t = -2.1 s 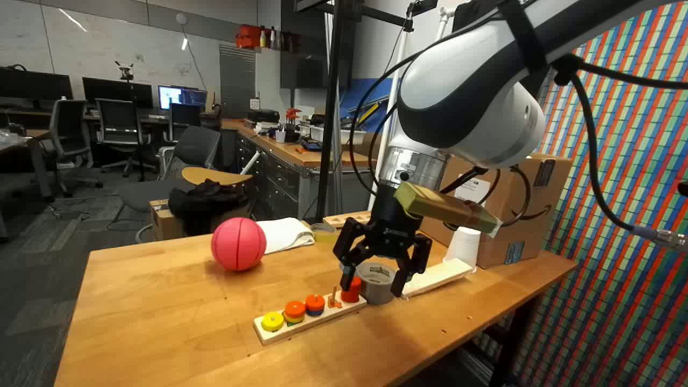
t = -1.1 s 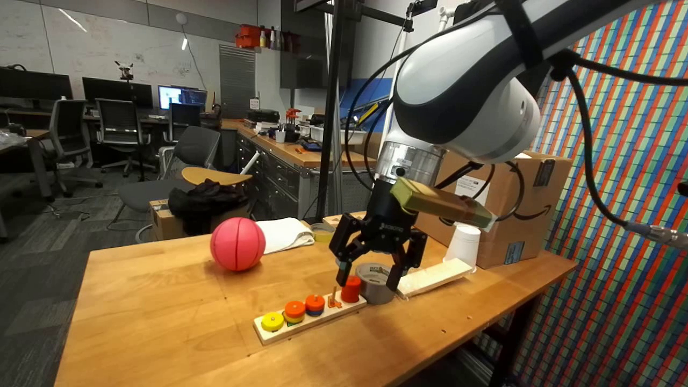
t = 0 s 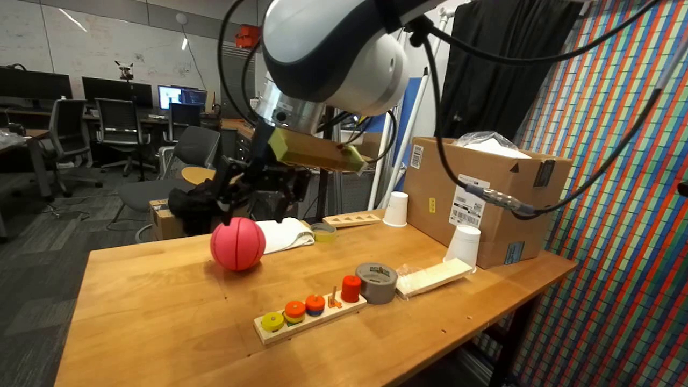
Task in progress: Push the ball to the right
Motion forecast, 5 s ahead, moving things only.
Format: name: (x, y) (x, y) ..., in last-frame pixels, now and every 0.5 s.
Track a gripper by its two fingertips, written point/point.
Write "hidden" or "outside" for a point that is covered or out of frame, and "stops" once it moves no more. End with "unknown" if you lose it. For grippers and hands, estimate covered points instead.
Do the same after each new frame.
pink basketball: (238, 244) (238, 244) (238, 244) (238, 244) (238, 244) (240, 243) (256, 242) (287, 240) (298, 243) (269, 255) (237, 266)
gripper: (275, 219)/(227, 222) (189, 198)/(131, 199) (167, 203)/(112, 207) (179, 217)/(131, 220) (202, 226)/(158, 226) (221, 222)/(180, 220) (248, 221)/(210, 217) (335, 202)/(302, 203) (345, 189)/(310, 194) (309, 195)/(270, 203) (268, 205)/(225, 215)

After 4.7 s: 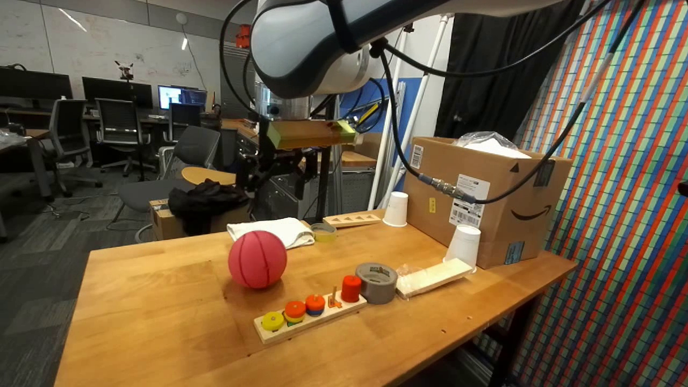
pink basketball: (257, 259) (226, 270) (245, 261) (272, 249) (284, 245) (281, 246) (306, 238) (346, 235) (387, 234) (428, 234) (409, 226)
gripper: (297, 197)/(257, 206) (254, 212)/(209, 222) (222, 227)/(172, 242) (205, 231)/(155, 247) (215, 246)/(170, 259) (235, 255)/(194, 264) (300, 204)/(270, 214) (334, 169)/(307, 184) (305, 200)/(276, 219) (297, 216)/(267, 236) (297, 222)/(267, 243)

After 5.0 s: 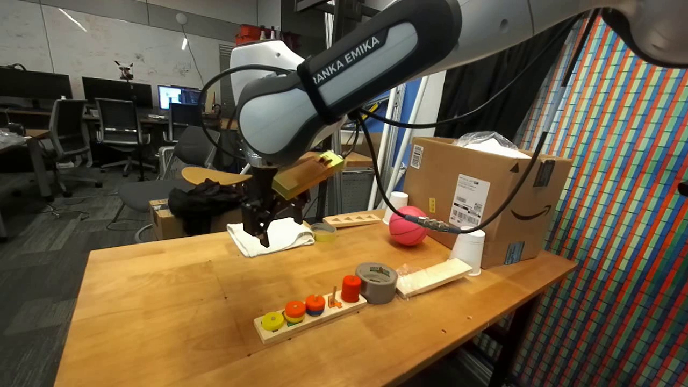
pink basketball: (409, 226) (388, 219) (382, 219) (398, 228) (405, 228) (397, 222) (388, 217) (384, 217) (389, 220) (395, 224) (400, 228)
gripper: (297, 222)/(267, 243) (307, 220)/(278, 239) (315, 218)/(286, 236) (331, 225)/(303, 239) (350, 223)/(325, 236) (343, 222)/(325, 236) (341, 222)/(331, 231) (347, 219)/(340, 231) (349, 208)/(344, 226) (364, 206)/(361, 228) (381, 217)/(378, 239)

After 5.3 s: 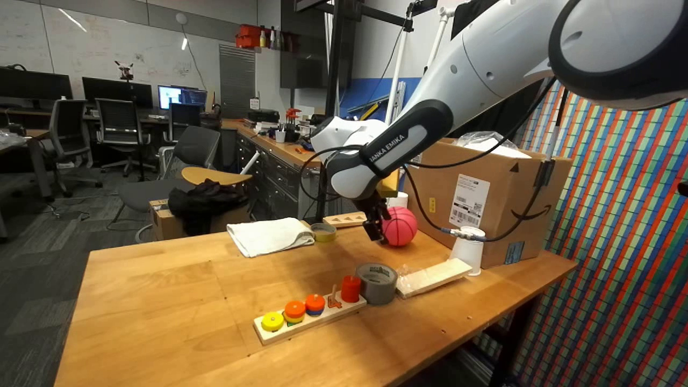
pink basketball: (399, 226) (404, 227) (419, 230) (426, 231) (420, 229) (395, 221) (372, 216) (369, 217) (383, 222) (401, 228) (401, 225)
gripper: (388, 219)/(386, 241) (399, 218)/(395, 241) (427, 223)/(424, 248) (439, 227)/(435, 252) (435, 217)/(428, 242) (414, 194)/(403, 218) (373, 205)/(357, 226) (360, 212)/(343, 231) (358, 225)/(339, 241) (363, 233)/(343, 248) (393, 239)/(373, 252)

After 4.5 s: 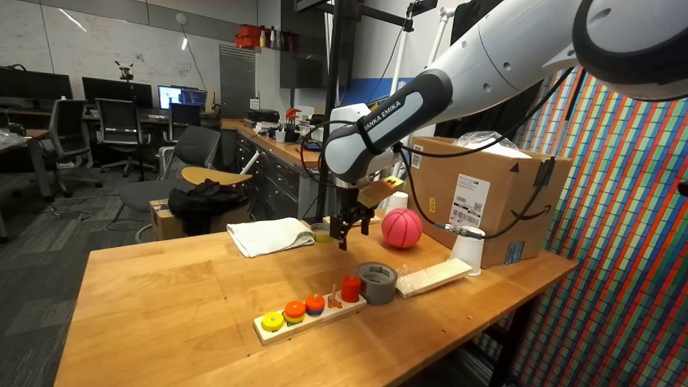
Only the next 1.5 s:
gripper: (364, 234)/(344, 248) (395, 238)/(376, 252) (411, 221)/(392, 236) (405, 216)/(386, 232)

